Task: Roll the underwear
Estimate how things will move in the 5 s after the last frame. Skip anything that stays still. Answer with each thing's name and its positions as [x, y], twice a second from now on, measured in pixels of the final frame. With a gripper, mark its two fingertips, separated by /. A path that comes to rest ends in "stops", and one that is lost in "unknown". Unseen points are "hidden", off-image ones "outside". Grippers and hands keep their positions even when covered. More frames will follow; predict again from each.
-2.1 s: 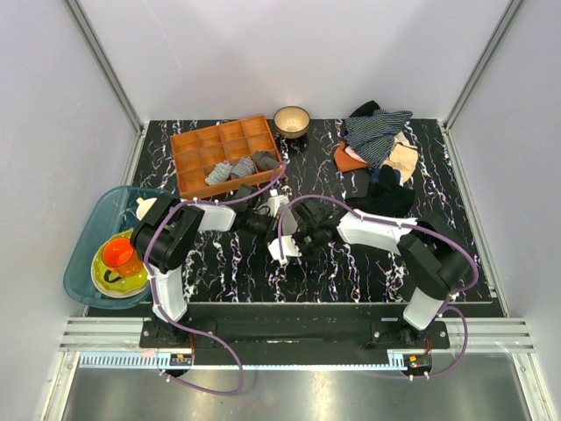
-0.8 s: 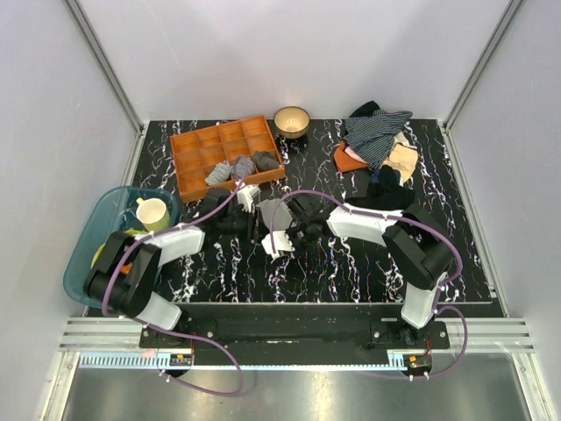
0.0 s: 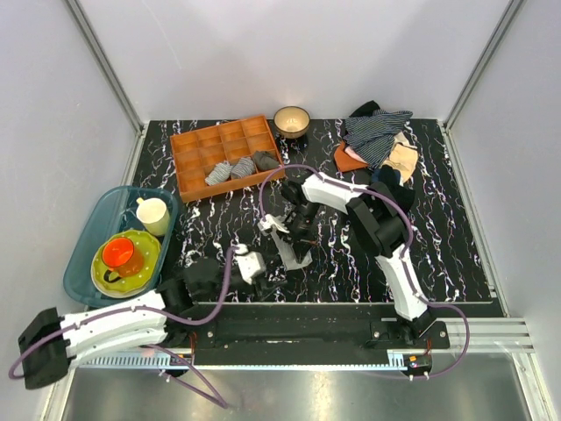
grey underwear: [290, 246] [290, 246] hidden [295, 233] [298, 237] [298, 238] [296, 239] [295, 241] [294, 243] hidden hidden
robot's left gripper: [278, 258]/[286, 279] [288, 257]/[292, 278] [292, 260]/[293, 265] [293, 261]/[293, 261] [292, 258]/[292, 258] [294, 256]/[294, 256] [293, 255]/[294, 255] [271, 234]/[278, 237] [277, 248]/[285, 268] [293, 246]/[298, 267] [300, 257]/[300, 261]
robot's right gripper: [298, 262]/[298, 262] [297, 260]/[297, 260] [297, 260]/[297, 260] [308, 253]/[306, 249] [332, 244]/[331, 236] [312, 270]/[305, 257] [304, 258]/[300, 249] [302, 254]/[302, 253] [306, 255]/[306, 255] stops

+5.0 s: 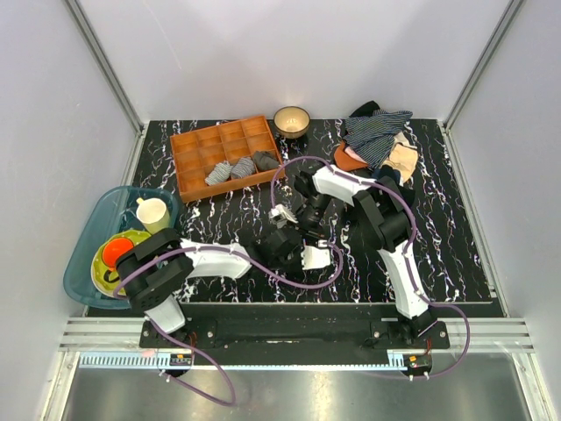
grey underwear: hidden [299, 246] [297, 245] [295, 244] [291, 243] [291, 252] [291, 254] hidden hidden [294, 251] [294, 251]
robot's left gripper: [300, 257]/[300, 259] [297, 263]/[297, 263] [295, 260]/[295, 260] [296, 258]/[297, 258] [292, 247]/[296, 248] [267, 238]/[276, 253] [288, 255]/[293, 274] [291, 259]/[293, 279] [295, 269]/[295, 270] [292, 262]/[292, 262] [292, 260]/[292, 261]
robot's right gripper: [307, 256]/[307, 255] [325, 241]/[324, 234] [328, 261]/[322, 243] [309, 266]/[300, 250] [302, 252]/[301, 251] [304, 261]/[303, 260] [304, 268]/[304, 267] [305, 269]/[304, 268] [314, 257]/[313, 251] [330, 243]/[328, 229] [306, 271]/[299, 256]

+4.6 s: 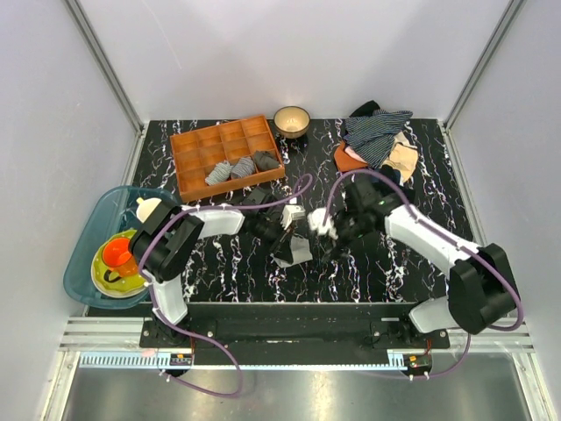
robot's left gripper: [292, 261]/[293, 262] [292, 260]/[292, 260] [289, 256]/[291, 258] [287, 256]/[289, 258] [287, 256]/[290, 258] [276, 237]/[283, 243] [243, 222]/[261, 232] [261, 240]/[275, 262] [286, 244]/[293, 269] [288, 252]/[290, 267] [290, 260]/[291, 262]
robot's right gripper: [322, 259]/[318, 243] [304, 269]/[297, 254] [301, 262]/[296, 251] [303, 265]/[296, 249] [298, 260]/[294, 252] [295, 256]/[294, 253] [294, 258]/[293, 255] [293, 259]/[293, 257] [300, 260]/[299, 259] [302, 260]/[302, 258] [313, 241]/[312, 236]

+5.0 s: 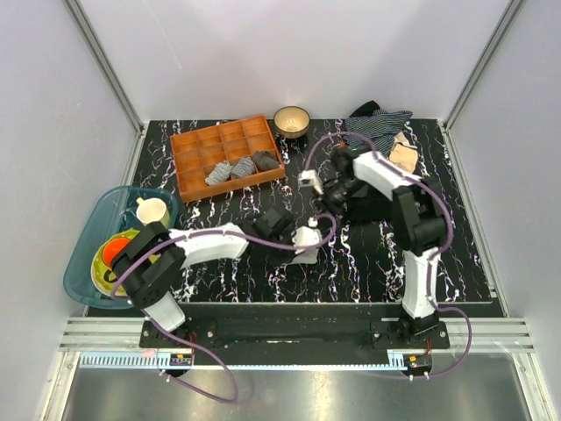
grey underwear: [300, 253] [295, 249] [294, 249] hidden hidden hidden [289, 247] [256, 212] [208, 182] [194, 178] [193, 180]
robot's left gripper: [290, 259]/[291, 261] [291, 255]/[292, 256] [291, 254]/[292, 255] [288, 247]/[294, 250] [277, 233]/[289, 240] [289, 245]/[294, 249] [289, 250]/[289, 250] [256, 217]/[256, 217] [194, 177]/[194, 177] [188, 186]/[188, 186] [189, 181]/[189, 181]
robot's right gripper: [317, 234]/[317, 228] [323, 243]/[320, 227] [303, 263]/[295, 248] [301, 256]/[297, 248] [300, 255]/[296, 248] [300, 255]/[296, 247] [303, 258]/[297, 245] [313, 232]/[313, 212] stops

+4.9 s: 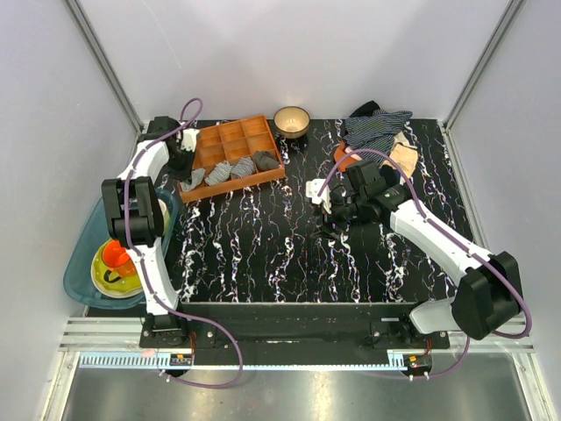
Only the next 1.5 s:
robot's left gripper: [189, 182]/[189, 182] [191, 187]/[192, 187] [178, 170]/[192, 172] [172, 159]/[200, 162]
robot's right gripper: [312, 235]/[312, 215] [312, 236]/[312, 217] [313, 237]/[314, 218] [345, 184]/[368, 165]

